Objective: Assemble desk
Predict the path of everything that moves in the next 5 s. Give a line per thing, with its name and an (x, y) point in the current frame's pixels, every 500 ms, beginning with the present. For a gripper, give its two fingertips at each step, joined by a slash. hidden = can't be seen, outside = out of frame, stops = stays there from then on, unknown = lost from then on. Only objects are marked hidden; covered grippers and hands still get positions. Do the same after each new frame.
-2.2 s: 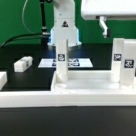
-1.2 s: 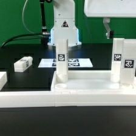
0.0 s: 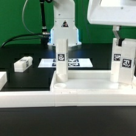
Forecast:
white desk leg with marker tags: (128, 63) (127, 63) (131, 63) (135, 63) (135, 63) (134, 63) (131, 62) (129, 62) (129, 62) (128, 63) (127, 63)
gripper: (123, 45)/(135, 47) (121, 47)/(132, 48) (133, 46)/(135, 47) outside (135, 44)/outside (129, 43)/outside (114, 51)/outside (122, 52)/(134, 53) (122, 52)/(133, 53) (119, 53)/(123, 55) (119, 52)/(125, 55)

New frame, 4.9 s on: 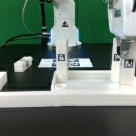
white desk leg with marker tags: (128, 63) (125, 64) (125, 64) (124, 64) (124, 64) (124, 64) (125, 64) (125, 64) (125, 64) (126, 64) (128, 64)
gripper: (121, 53)/(124, 55) (118, 46)/outside (113, 47)/outside (109, 49)/outside (116, 48)/(129, 48) (117, 49)/(125, 50) (129, 48)/(130, 49) (127, 47)/(135, 49) (122, 48)/outside (116, 50)/outside (124, 50)/(135, 51)

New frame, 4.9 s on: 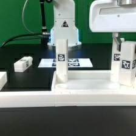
gripper: (122, 50)/outside (125, 51)/(133, 52) (128, 51)/(130, 52) (119, 50)/outside (115, 49)/outside (118, 49)/outside (122, 49)/(135, 49) (122, 50)/(127, 51) (126, 50)/(129, 51) (119, 49)/outside (112, 50)/outside

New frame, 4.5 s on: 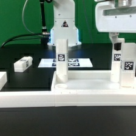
gripper: (119, 49)/outside (112, 50)/outside (112, 52)/outside (119, 52)/(131, 52) (118, 52)/(127, 53) (129, 52)/(131, 53) (126, 50)/outside (121, 52)/outside (119, 55)/outside (124, 55)/(135, 56) (126, 55)/(131, 57)

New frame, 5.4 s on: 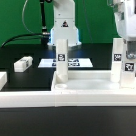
white desk leg with marker tags: (129, 67) (129, 67) (129, 67) (129, 67) (128, 67) (128, 67) (129, 67) (127, 68) stops
gripper: (129, 55)/(131, 57) (122, 55)/outside (117, 55)/outside (119, 55)/outside (122, 55)/(135, 55) (120, 54)/(130, 55) (126, 54)/(129, 55) (126, 54)/(126, 56) (125, 52)/(126, 56) (114, 36)/(114, 35) (113, 36)/(114, 36)

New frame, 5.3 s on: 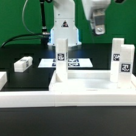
gripper: (91, 34)/(95, 32) (78, 34)/(91, 30) (45, 36)/(65, 32) (27, 37)/(48, 34) (12, 48)/(31, 47) (9, 50)/(26, 50) (2, 58)/(20, 56) (7, 58)/(24, 55) (13, 59)/(30, 56) (9, 63)/(25, 64) (11, 63)/(21, 64)

